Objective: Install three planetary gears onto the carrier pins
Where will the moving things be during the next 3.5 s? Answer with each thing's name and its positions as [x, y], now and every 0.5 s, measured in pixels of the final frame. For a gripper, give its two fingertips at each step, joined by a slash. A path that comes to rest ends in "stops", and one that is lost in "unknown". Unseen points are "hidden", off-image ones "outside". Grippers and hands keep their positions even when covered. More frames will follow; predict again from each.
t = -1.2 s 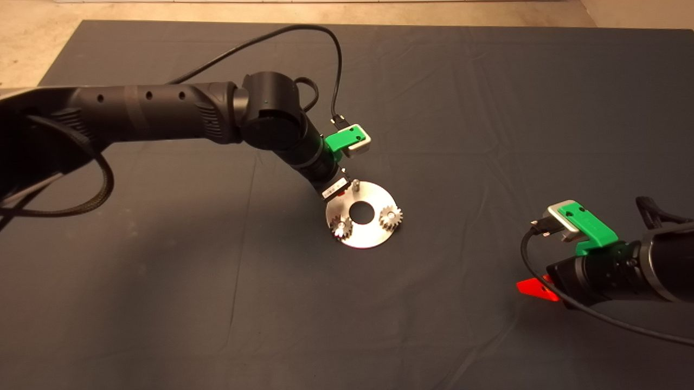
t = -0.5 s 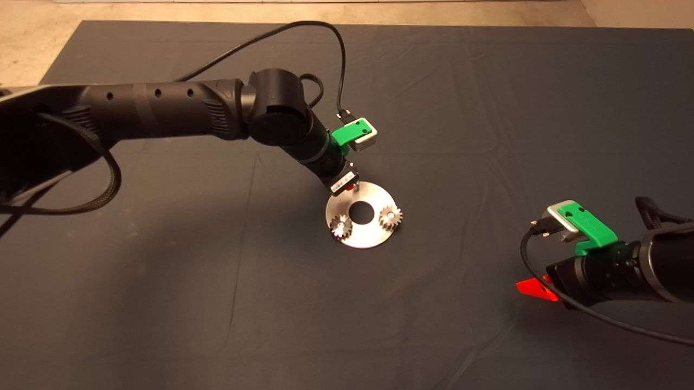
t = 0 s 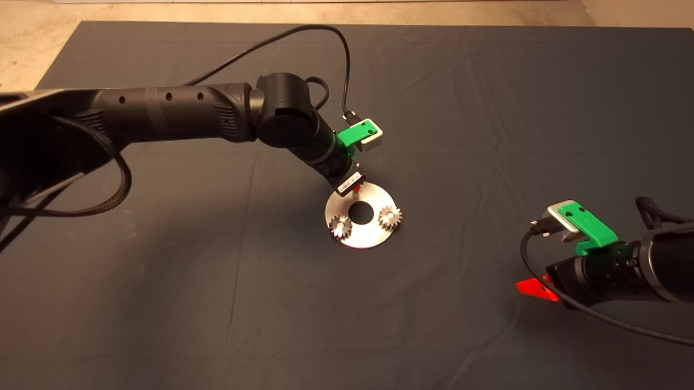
robot's left gripper: [348, 177]/[354, 183] [350, 181]/[355, 187] [351, 181]/[357, 187] [350, 181]/[356, 187] [351, 182]/[356, 188] [350, 181]/[358, 190] [350, 179]/[360, 191] [332, 186]/[345, 202]

